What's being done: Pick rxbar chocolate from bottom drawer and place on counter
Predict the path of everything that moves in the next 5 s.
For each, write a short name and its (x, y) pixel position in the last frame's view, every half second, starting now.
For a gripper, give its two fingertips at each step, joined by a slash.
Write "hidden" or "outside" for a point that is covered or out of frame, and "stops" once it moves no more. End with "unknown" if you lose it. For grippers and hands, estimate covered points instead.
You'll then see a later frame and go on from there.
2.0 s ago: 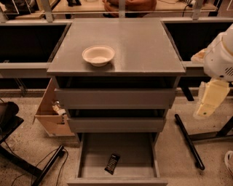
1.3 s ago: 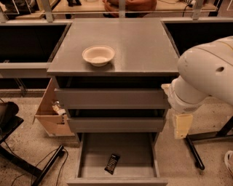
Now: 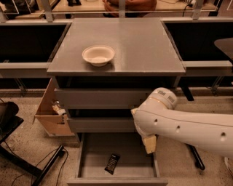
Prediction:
robot gripper: (132, 111)/(150, 152) (127, 116)/(147, 154) (125, 120)/(145, 155) (121, 128)/(142, 158) (119, 133)/(143, 159) (119, 135)/(144, 158) (116, 140)/(140, 160) (111, 146)/(134, 163) (106, 153)/(127, 166) (104, 155)/(125, 167) (102, 158)/(122, 167)

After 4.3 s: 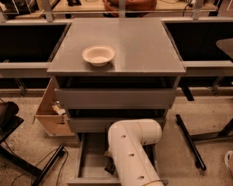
black RXBAR chocolate bar: (112, 164) (112, 164) (112, 164) (111, 165) (110, 165) (116, 162) (125, 166) (135, 169) (142, 157) (143, 153) (147, 139)
robot gripper: (104, 154)/(126, 167) (103, 157)/(123, 167) (104, 159)/(120, 166) (107, 160)/(118, 164) (110, 161)/(115, 162) (114, 157)/(120, 158) (123, 160)/(129, 162) (133, 162)/(140, 164) (140, 150)/(148, 152) (140, 145)/(149, 147) (145, 131)/(153, 133)

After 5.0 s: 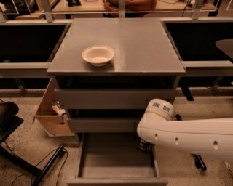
black RXBAR chocolate bar: (147, 139) (154, 116) (161, 92) (166, 76) (166, 68) (166, 53) (166, 32) (153, 16) (143, 10) (136, 8) (128, 19)
robot gripper: (145, 131)/(153, 133) (151, 107)/(161, 110) (157, 83)/(169, 86) (161, 66)/(175, 70) (161, 59)/(175, 62) (162, 44)/(174, 46) (161, 23)/(174, 25) (148, 7)/(159, 9) (139, 1)/(149, 2) (131, 0)/(141, 1) (124, 11)/(133, 12)

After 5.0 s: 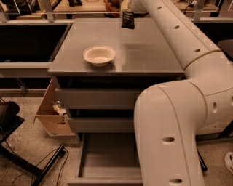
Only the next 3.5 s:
black RXBAR chocolate bar: (128, 19) (126, 23) (131, 23) (130, 32) (130, 40) stops
robot gripper: (124, 11)/(133, 12) (122, 15)/(131, 16) (127, 15)/(136, 16) (119, 13)/(142, 16) (111, 12)/(149, 15) outside outside outside

